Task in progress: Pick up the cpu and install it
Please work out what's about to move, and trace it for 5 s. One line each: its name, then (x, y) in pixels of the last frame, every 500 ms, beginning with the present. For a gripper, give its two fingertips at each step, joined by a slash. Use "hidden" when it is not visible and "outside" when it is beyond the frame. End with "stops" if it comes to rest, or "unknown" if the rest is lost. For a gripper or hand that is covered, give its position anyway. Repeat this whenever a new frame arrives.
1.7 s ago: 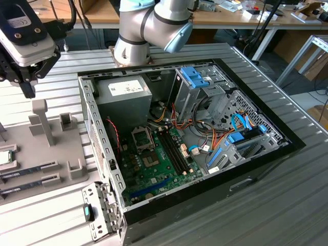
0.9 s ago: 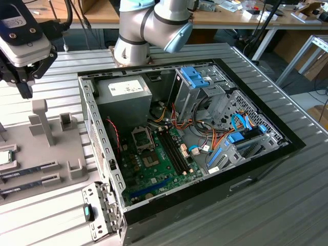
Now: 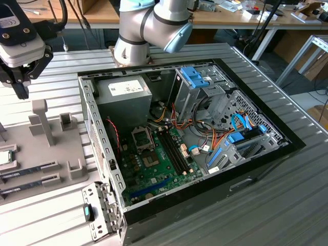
gripper: (25, 95)/(24, 95) (23, 95)/(22, 95) (20, 95)/(20, 95) (18, 95)/(17, 96) (15, 96)/(15, 96) (13, 96)/(13, 96) (11, 96)/(10, 96) (8, 97)/(8, 97) (5, 97)/(5, 97) (2, 98)/(2, 98) outside

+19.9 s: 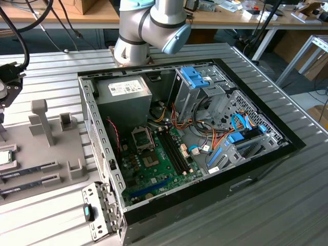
gripper: outside (0, 120)/(0, 120) (1, 121)/(1, 121) (1, 122)/(1, 122) outside outside outside (0, 125)/outside stops

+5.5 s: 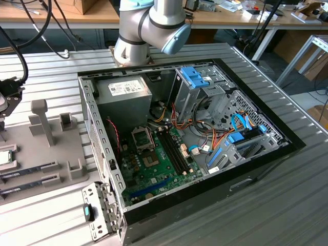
gripper: (1, 127)/(0, 127) (0, 128)/outside (0, 128)/outside (0, 129)/outside (0, 129)/outside outside outside outside stops

